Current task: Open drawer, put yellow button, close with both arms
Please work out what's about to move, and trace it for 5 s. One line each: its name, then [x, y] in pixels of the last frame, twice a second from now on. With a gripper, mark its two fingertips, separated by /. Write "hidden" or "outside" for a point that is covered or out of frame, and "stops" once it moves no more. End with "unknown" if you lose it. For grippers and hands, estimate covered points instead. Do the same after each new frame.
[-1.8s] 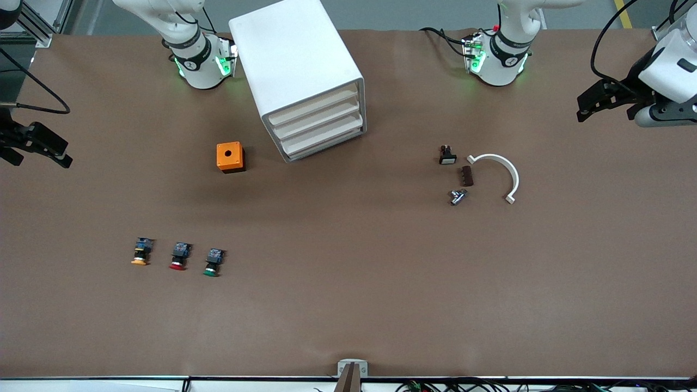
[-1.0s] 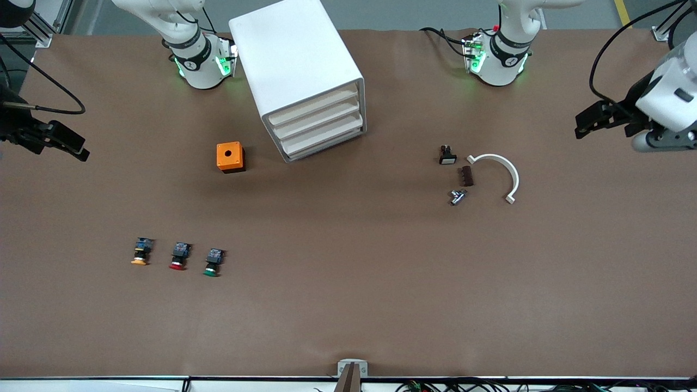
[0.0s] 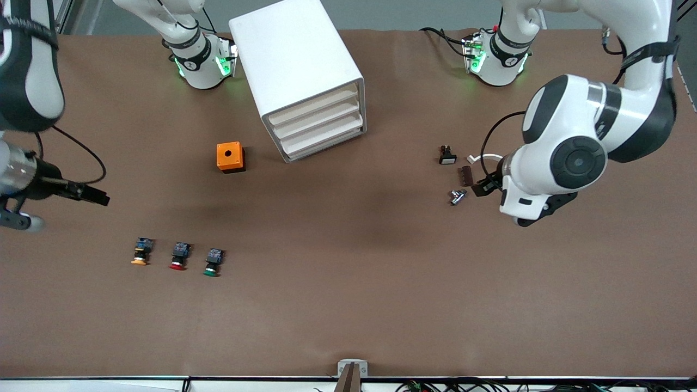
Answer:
yellow push button: [142, 252] [142, 252] [142, 252] [141, 252] [139, 254] [131, 254] [135, 238] [141, 218] [197, 186] [255, 155] [295, 136]
white drawer: [298, 68] [298, 68] [298, 68] [298, 68] [298, 68] [298, 68] [309, 89] [323, 117] [325, 128] stops
robot's left gripper: [480, 184]/[512, 164] [432, 180]/[453, 153] [383, 162]/[390, 133] [354, 148]/[354, 122] [329, 124]/[327, 107] [319, 109]/[318, 100] [319, 108]/[319, 105] [344, 150]/[343, 146] [357, 177]/[356, 164] [400, 217]/[400, 189] [443, 233]/[442, 201]
robot's right gripper: [71, 194]/[106, 202] [111, 226]/[140, 233] [123, 237]/[150, 242] [137, 239]/[150, 241] [138, 242]/[148, 243] [131, 242]/[141, 243] [124, 229]/[135, 230] [138, 203]/[149, 205] [206, 167]/[217, 172] [268, 137]/[278, 144] [309, 119]/[317, 128]

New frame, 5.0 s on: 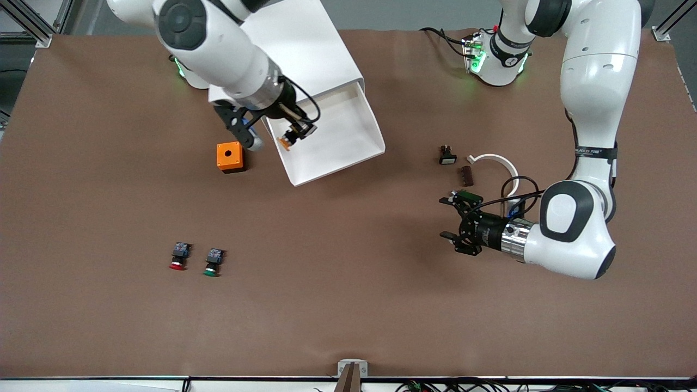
yellow push button: [293, 135] [326, 151] [328, 153] [328, 154] [329, 155] [329, 155] [329, 155] [329, 155] [329, 155] [321, 137] hidden
white drawer: [323, 130] [323, 130] [323, 130] [323, 130] [323, 130] [323, 130] [323, 130] [323, 130] [323, 130] [317, 112] [302, 78]
robot's left gripper: [441, 232]/[441, 201] [463, 233]/[466, 198] [476, 225]/[484, 190] [480, 216]/[496, 183] [478, 208]/[500, 178] [477, 196]/[508, 173] [425, 176]/[461, 161] [374, 185]/[404, 169] [352, 183]/[381, 170] [333, 162]/[362, 150] [317, 136]/[345, 125]
robot's right gripper: [306, 119]/[314, 129] [338, 138]/[344, 148] [336, 145]/[341, 155] [332, 140]/[342, 161] [279, 163]/[300, 188] [143, 176]/[169, 202] [65, 153]/[101, 169] [37, 146]/[77, 155] [17, 142]/[63, 144] [23, 141]/[69, 142] [28, 141]/[74, 142]

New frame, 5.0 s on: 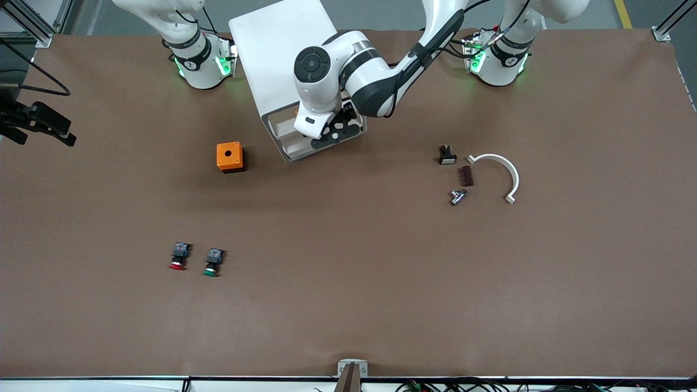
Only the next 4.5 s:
robot's left gripper: [316, 134]/[344, 124] [309, 122]/[337, 112] [338, 164]/[366, 148] [425, 205]/[455, 186] [497, 195]/[532, 178] [549, 170]/[590, 158] [573, 131]/[617, 121] [591, 115]/[636, 107] [589, 106]/[635, 98] [588, 115]/[635, 109]

